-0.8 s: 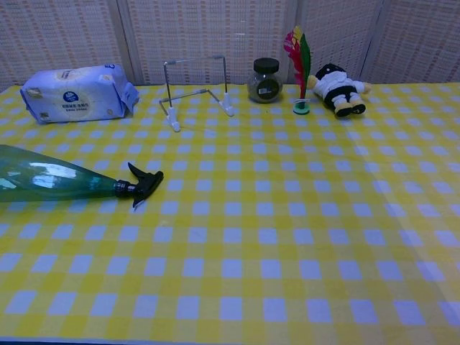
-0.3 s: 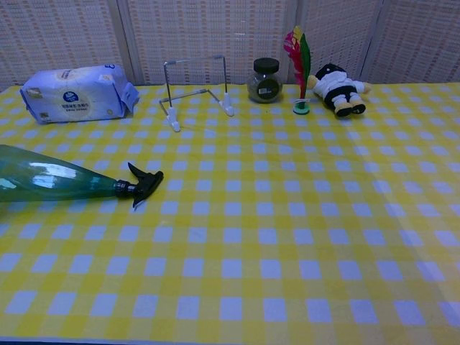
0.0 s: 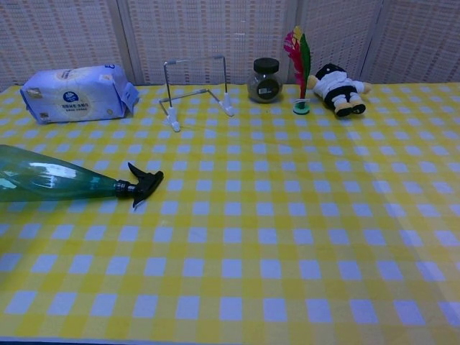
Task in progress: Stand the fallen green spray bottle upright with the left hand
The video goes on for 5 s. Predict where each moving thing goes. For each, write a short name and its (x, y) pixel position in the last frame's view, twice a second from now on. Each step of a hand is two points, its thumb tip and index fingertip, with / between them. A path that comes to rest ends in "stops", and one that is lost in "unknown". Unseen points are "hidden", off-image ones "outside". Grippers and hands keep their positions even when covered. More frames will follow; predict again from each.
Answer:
green spray bottle: (59, 179) (59, 179) (59, 179) (59, 179) (56, 178) (52, 165) (53, 136) (63, 109) (64, 114) (57, 115) (62, 118)
grey and black robot hand: outside (27, 200)/(47, 153) (75, 200)/(91, 161) (86, 201)/(99, 167) (87, 198)/(96, 174) (80, 178)/(87, 152) (68, 143)/(66, 108) (52, 104)/(33, 61) (43, 92)/(20, 55) (39, 88)/(19, 50) (42, 94)/(21, 55)

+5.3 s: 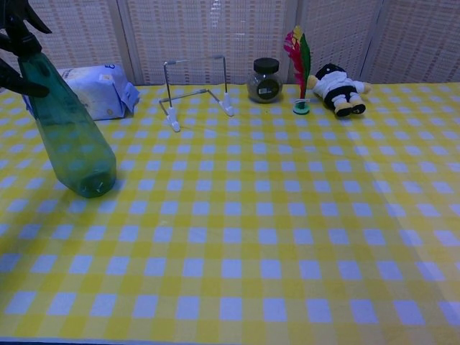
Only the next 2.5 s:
grey and black robot hand: (47, 92)/(27, 53) (49, 93)/(27, 54) (43, 90)/(28, 50) (29, 93)/(33, 61) outside outside

